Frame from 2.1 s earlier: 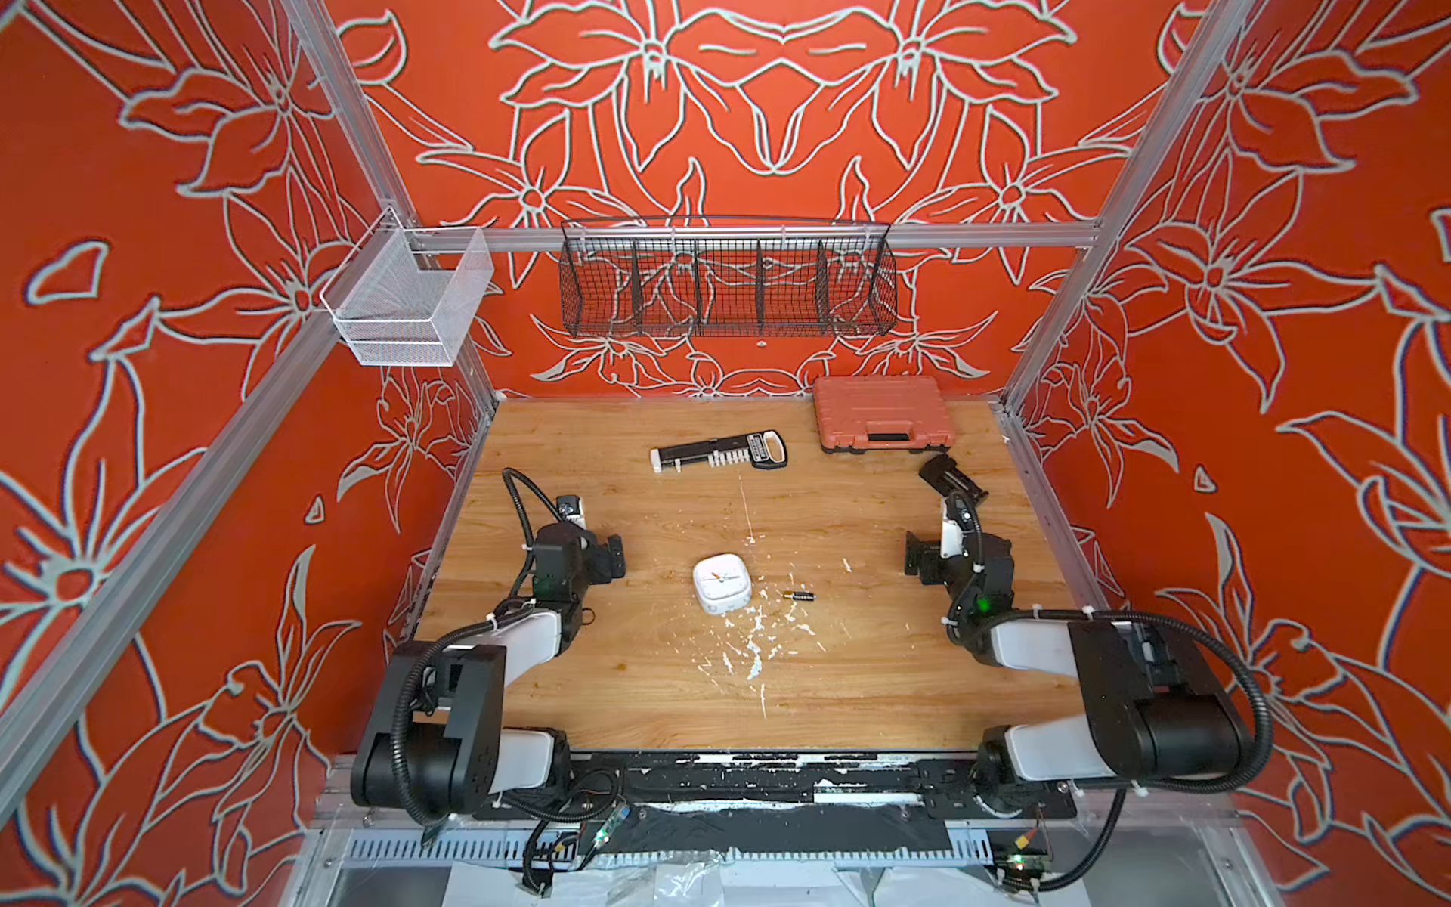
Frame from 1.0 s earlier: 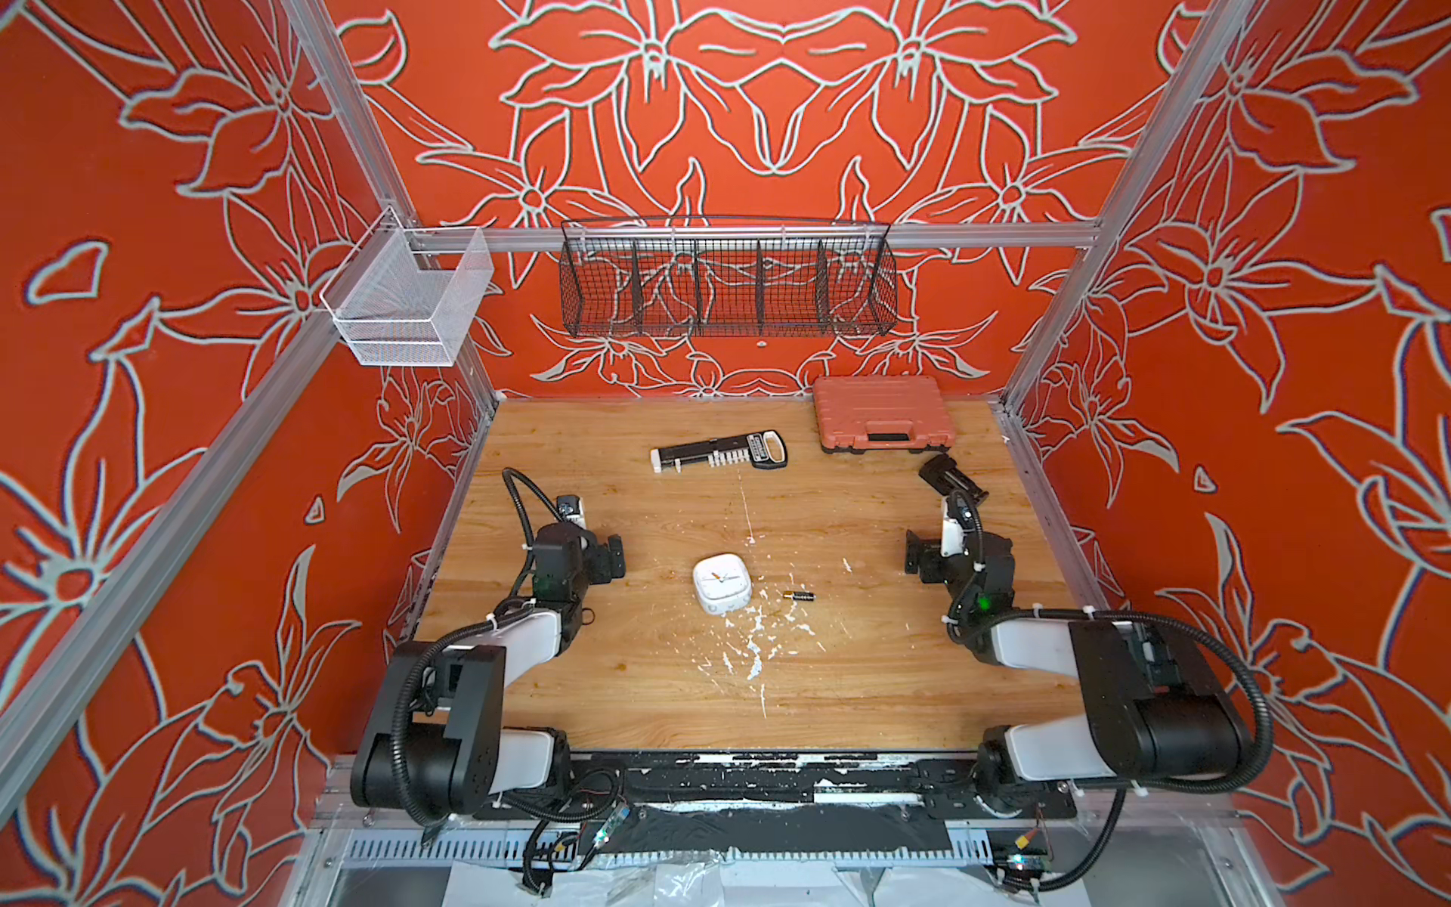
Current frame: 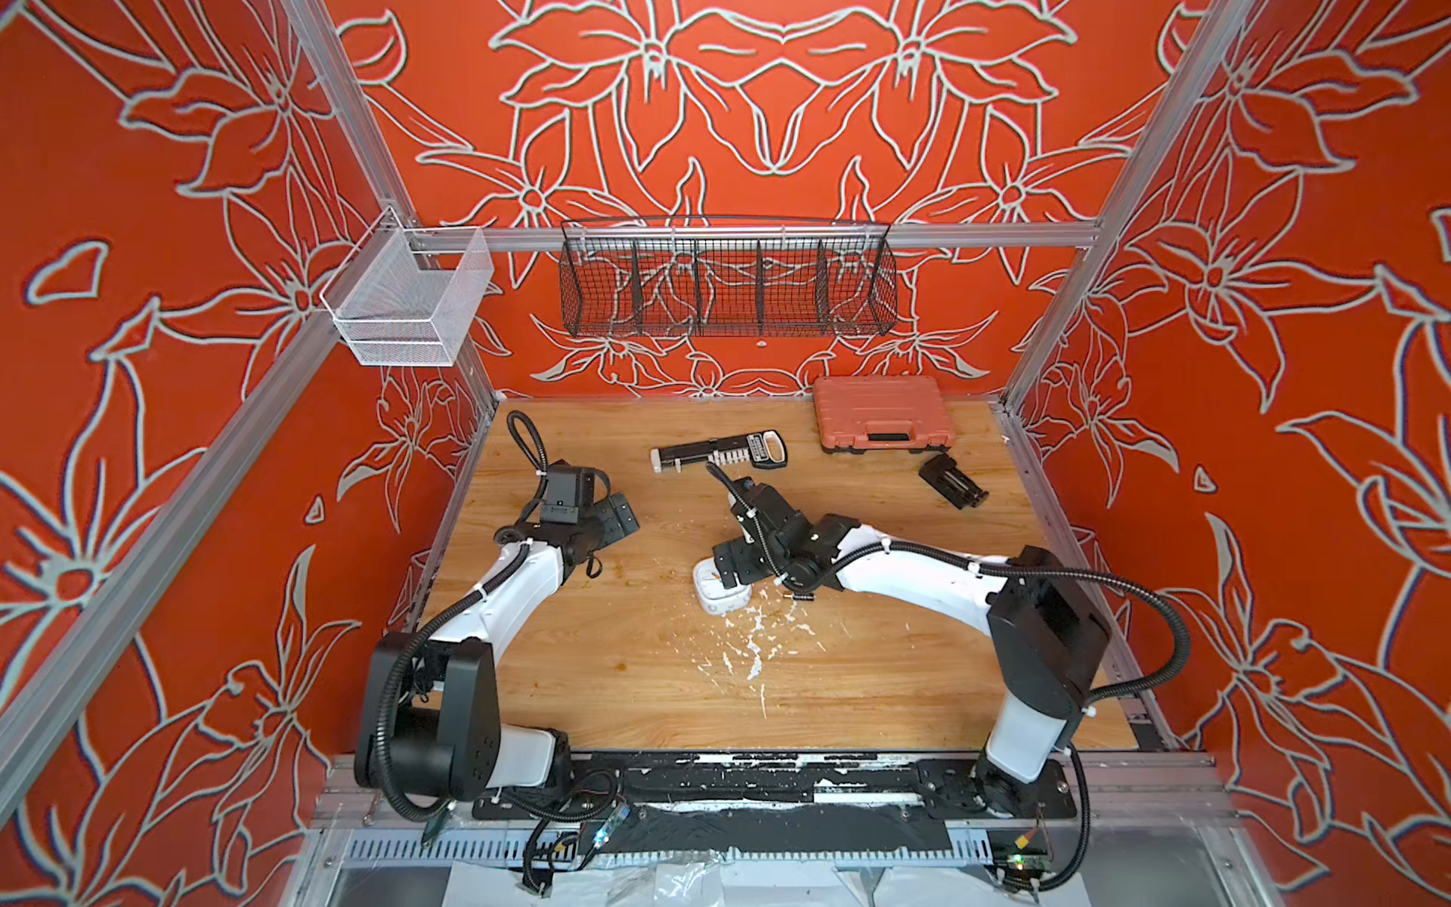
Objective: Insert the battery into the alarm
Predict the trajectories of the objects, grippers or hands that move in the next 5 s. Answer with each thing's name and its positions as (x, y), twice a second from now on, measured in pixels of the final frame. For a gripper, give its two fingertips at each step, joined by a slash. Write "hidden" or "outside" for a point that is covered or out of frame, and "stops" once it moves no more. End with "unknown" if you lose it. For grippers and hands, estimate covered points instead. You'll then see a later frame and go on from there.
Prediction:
white alarm clock: (721, 583) (721, 583) (717, 585) (710, 585) (702, 583) (701, 583) (701, 583) (703, 583) (702, 581) (699, 572) (698, 561)
left gripper: (626, 503)/(635, 528) (627, 517)/(635, 541) (632, 525)/(638, 550) (647, 534)/(645, 561) (686, 556)/(653, 591) (692, 559)/(662, 595) (693, 563)/(668, 597) (698, 569)/(674, 602) (697, 578)/(677, 604) (691, 574)/(674, 595) (681, 562)/(667, 577)
right gripper: (728, 585)/(717, 558) (714, 598)/(701, 568) (703, 604)/(690, 574) (697, 606)/(685, 577) (702, 605)/(688, 579) (719, 588)/(703, 567) (729, 584)/(714, 567) (734, 580)/(721, 569) (734, 580)/(720, 568) (729, 576)/(714, 564) (732, 568)/(716, 554)

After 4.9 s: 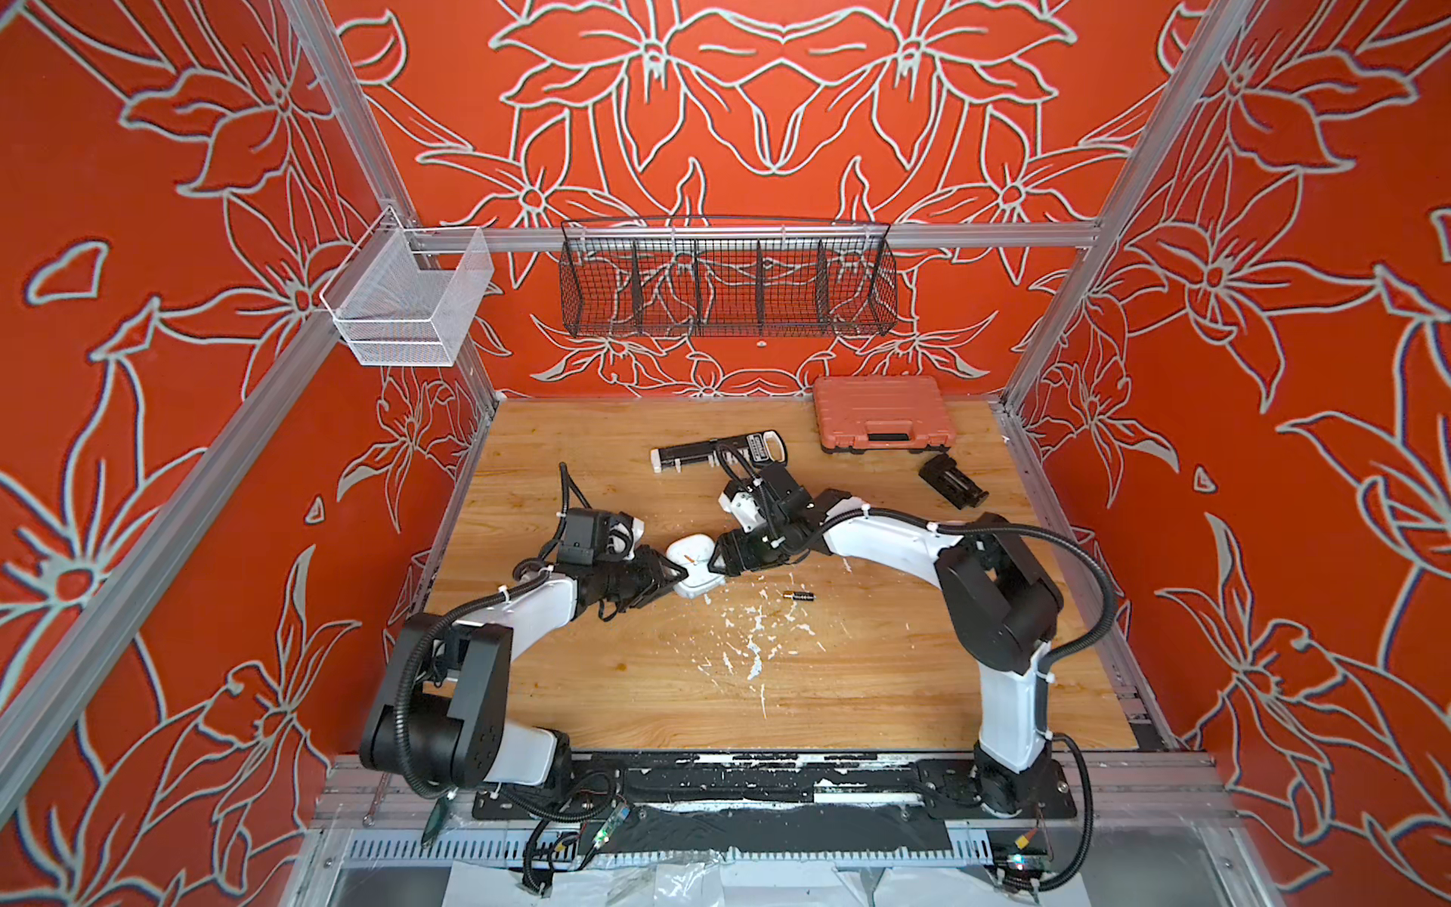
white alarm clock: (696, 565) (703, 550) (705, 541) (697, 532) (700, 530) (699, 529) (702, 530) stops
left gripper: (687, 571)/(671, 587) (673, 535)/(660, 548) (685, 512)/(660, 531) (695, 504)/(664, 527) (694, 512)/(667, 537) (703, 522)/(678, 552) (695, 504)/(668, 533) (694, 501)/(668, 530) (707, 507)/(677, 537) (712, 519)/(681, 542) (709, 529)/(682, 545)
right gripper: (725, 574)/(710, 560) (745, 556)/(729, 542) (742, 556)/(727, 542) (738, 547)/(724, 534) (742, 538)/(726, 527) stops

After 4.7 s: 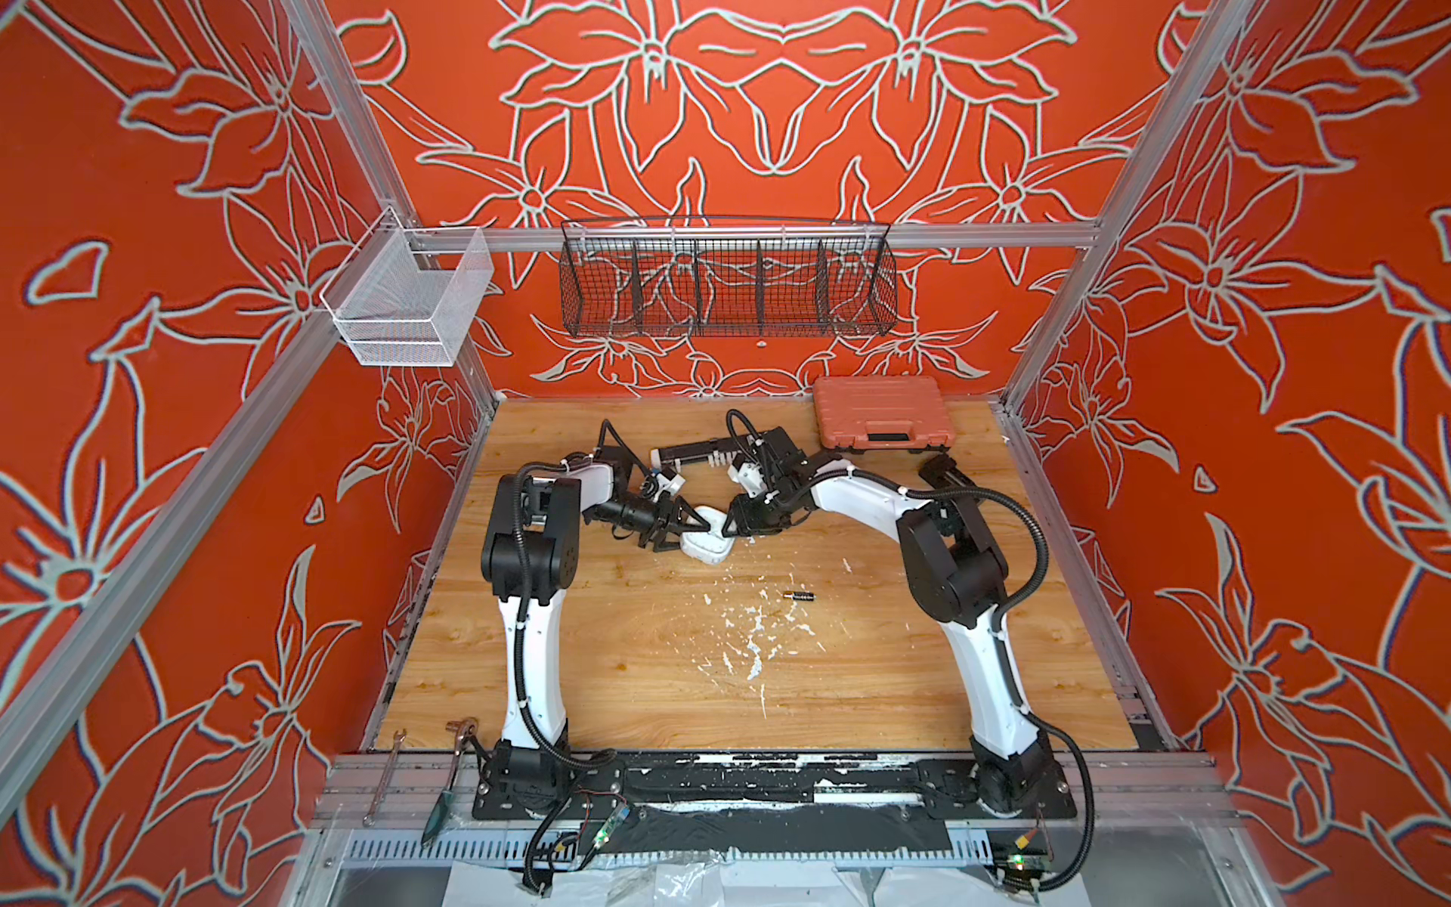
white alarm clock: (710, 535) (710, 535) (701, 521) (673, 521) (659, 533) (672, 537) (694, 537) stops
left gripper: (710, 526)/(682, 544) (708, 531)/(682, 546) (698, 519)/(676, 534) (679, 515)/(657, 525) (694, 529)/(671, 536) (723, 539)/(701, 546) (750, 544)/(730, 553) (755, 529)/(729, 534) (728, 491)/(691, 497) (716, 490)/(675, 498) (713, 507)/(672, 518)
right gripper: (737, 535)/(721, 531) (737, 535)/(723, 529) (740, 517)/(722, 506) (757, 528)/(738, 512) (778, 542)/(760, 523) (788, 549)/(770, 529) (794, 556)/(775, 537) (785, 556)/(766, 536) (745, 593)/(724, 571) (733, 593)/(713, 571) (734, 575)/(718, 554)

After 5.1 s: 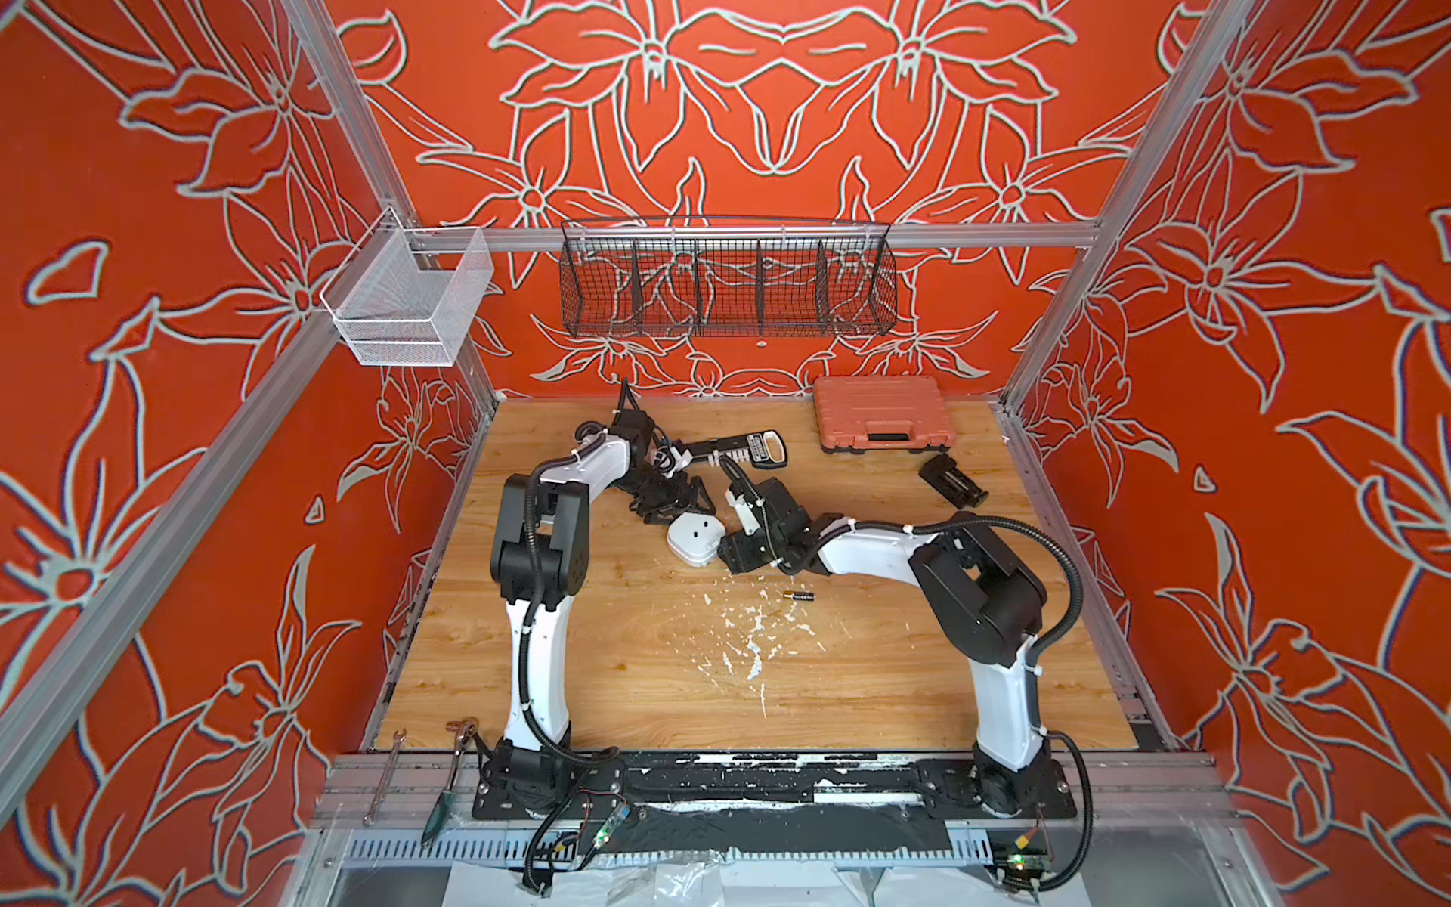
left gripper: (712, 510)/(671, 522) (712, 534)/(676, 554) (710, 530)/(675, 552) (701, 522)/(664, 543) (693, 535)/(666, 553) (692, 546)/(672, 561) (690, 552)/(675, 564) stops

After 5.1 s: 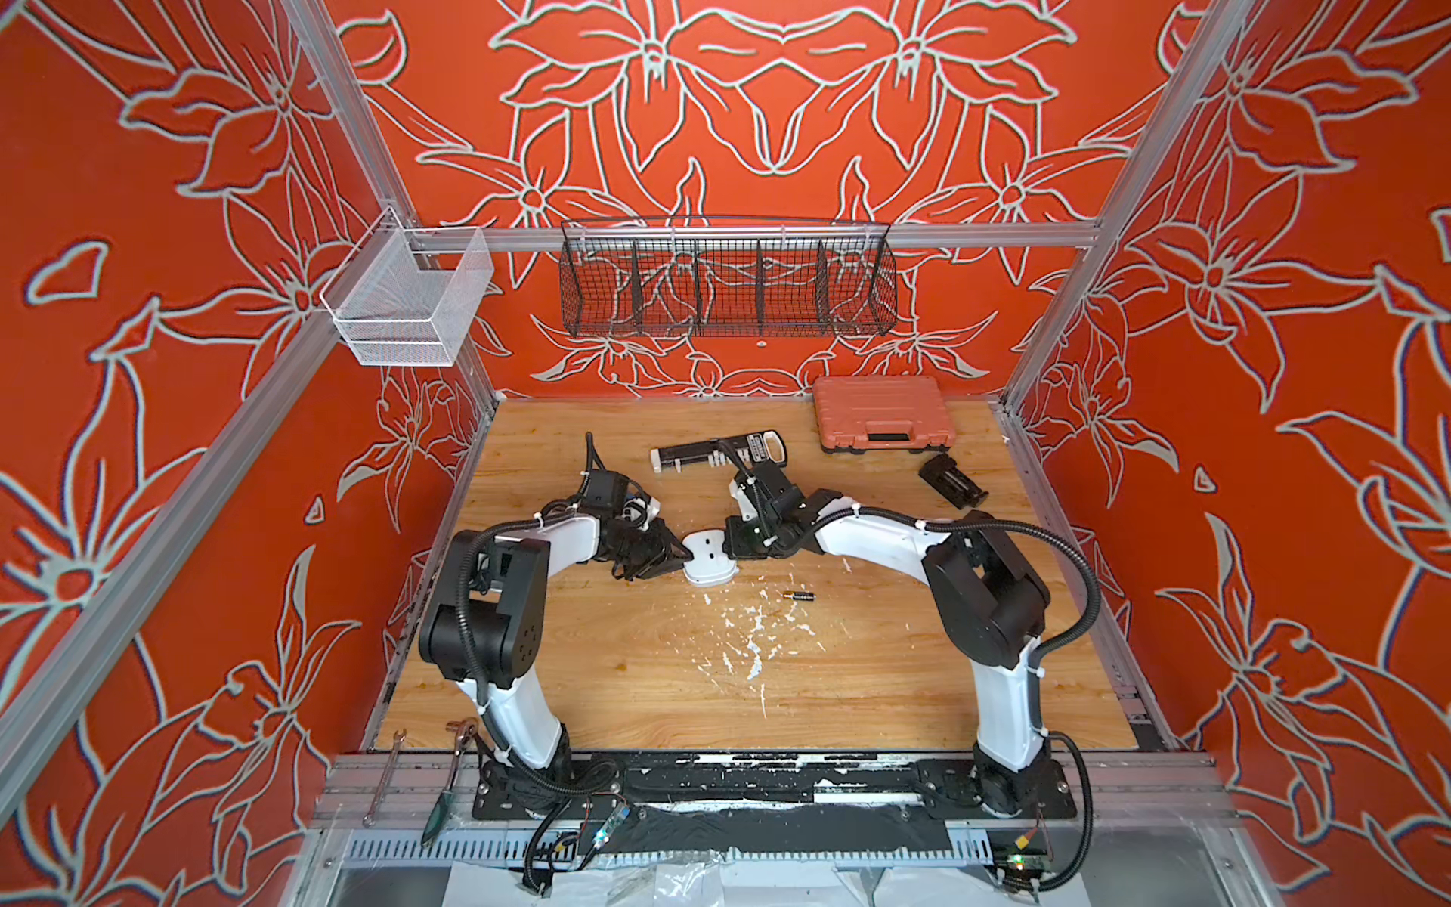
white battery cover: (723, 551) (723, 549) (725, 549) (727, 549) (728, 549) (728, 549) (728, 549) (728, 549) (728, 549) (751, 537) (811, 549)
right gripper: (732, 558)/(723, 549) (734, 553)/(725, 546) (732, 551)/(723, 544) (731, 548)/(720, 539) (730, 551)/(720, 541) (728, 553)/(718, 544) (726, 551)/(715, 542) (724, 555)/(714, 546) (723, 554)/(714, 545) (752, 539)/(740, 529) (816, 549)/(802, 545)

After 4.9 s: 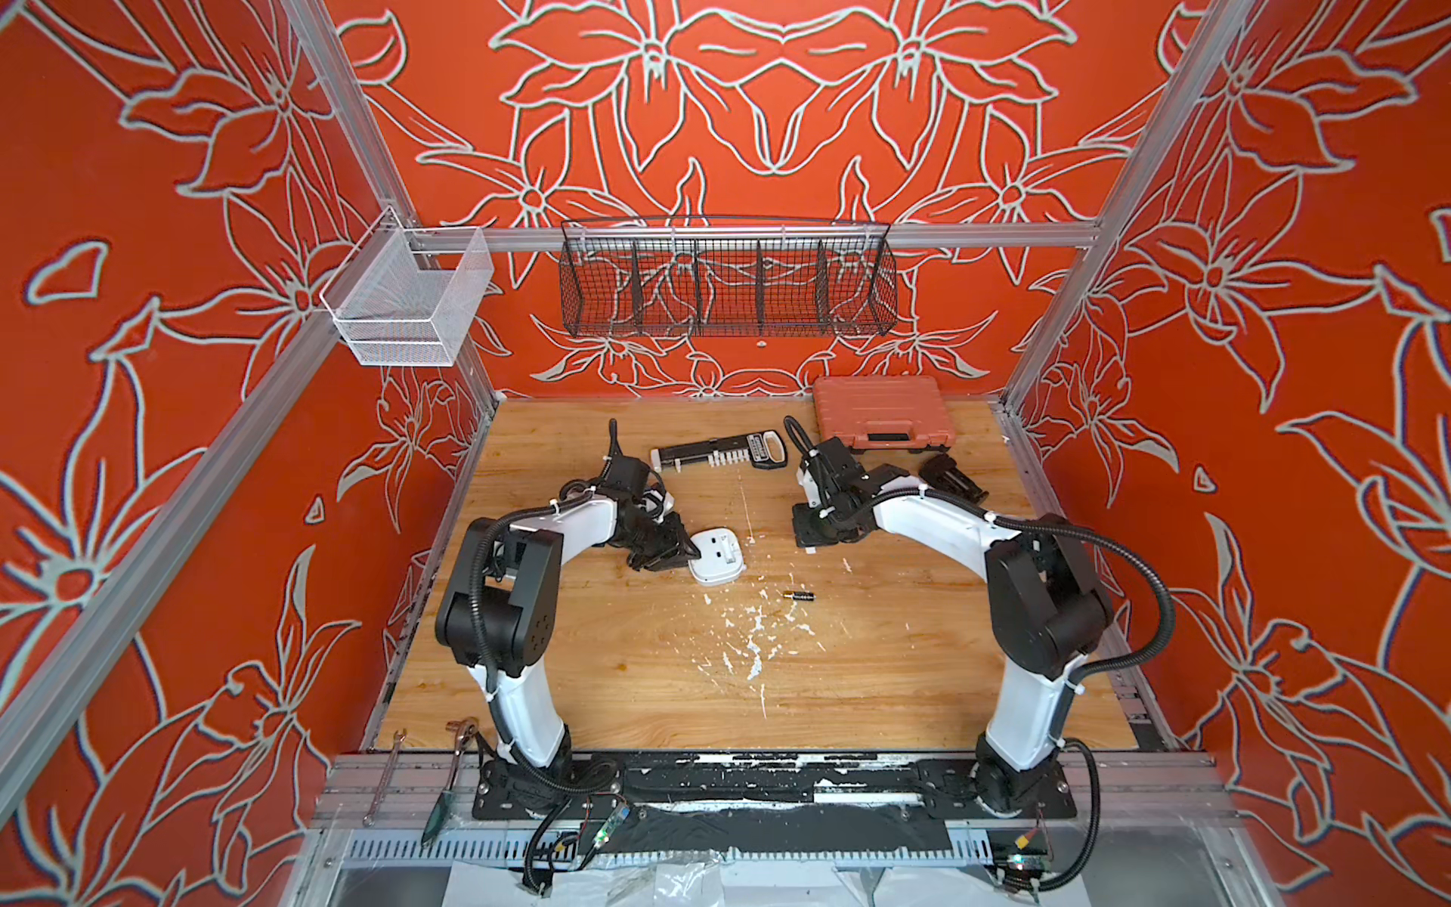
small black battery: (800, 596) (800, 596) (800, 596) (800, 596) (800, 596) (800, 596) (794, 584) (757, 540) hidden hidden hidden
right gripper: (814, 546)/(800, 542) (823, 558)/(809, 558) (814, 579)/(799, 580) (805, 601)/(789, 603) (806, 601)/(791, 603) (806, 600)/(792, 600) (801, 590)/(789, 586) (764, 546)/(753, 533) (757, 554)/(746, 539) (749, 562)/(739, 544) (745, 569)/(735, 551)

